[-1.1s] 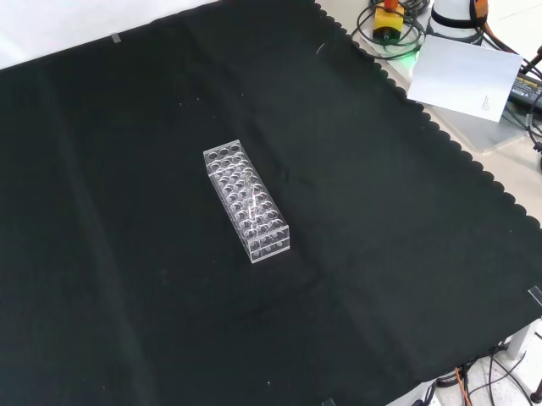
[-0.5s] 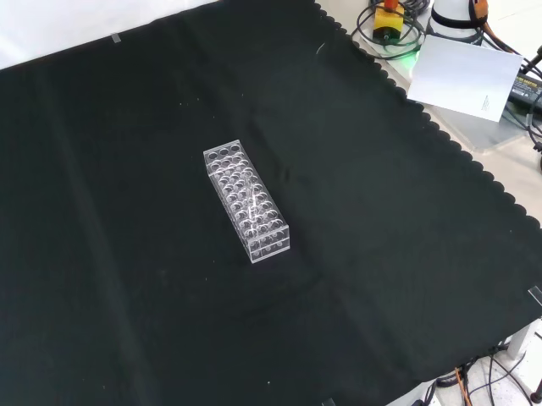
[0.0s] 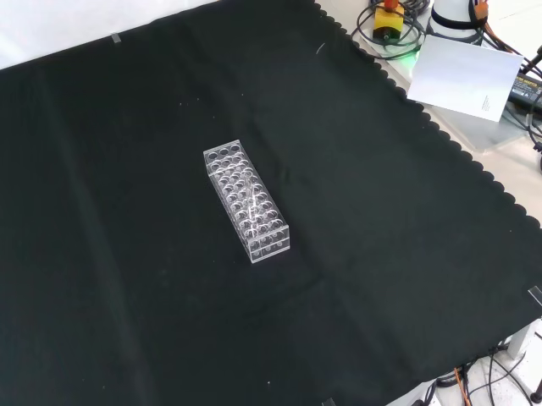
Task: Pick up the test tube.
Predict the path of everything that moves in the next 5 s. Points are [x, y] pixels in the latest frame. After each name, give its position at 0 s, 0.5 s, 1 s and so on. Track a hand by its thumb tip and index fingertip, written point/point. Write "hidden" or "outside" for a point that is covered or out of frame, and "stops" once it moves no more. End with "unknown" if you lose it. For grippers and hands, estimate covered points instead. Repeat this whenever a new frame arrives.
white five-fingered robot hand: outside [288, 3]/[222, 0] [280, 27]/[216, 26] [271, 69]/[211, 78] [261, 107]/[205, 122] [258, 137]/[208, 158] [265, 150]/[221, 170] [270, 161]/[230, 183] [270, 166]/[233, 188] [270, 170]/[235, 192] [267, 175]/[235, 195]

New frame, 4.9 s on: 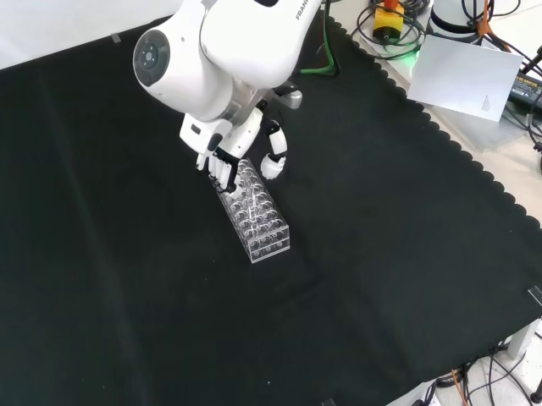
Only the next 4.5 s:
clear glass test tube: [251, 203] [251, 203] [251, 203] [251, 203] [252, 201] [252, 200] [251, 194] [250, 188] [248, 182] [245, 172]
white five-fingered robot hand: [268, 174]/[235, 195] [265, 177]/[236, 195] [262, 179]/[238, 195] [258, 176]/[242, 189] [258, 177]/[246, 185] [258, 178]/[245, 187] [257, 176]/[244, 185] [256, 172]/[244, 182] [255, 167]/[242, 177] [251, 158]/[237, 166]

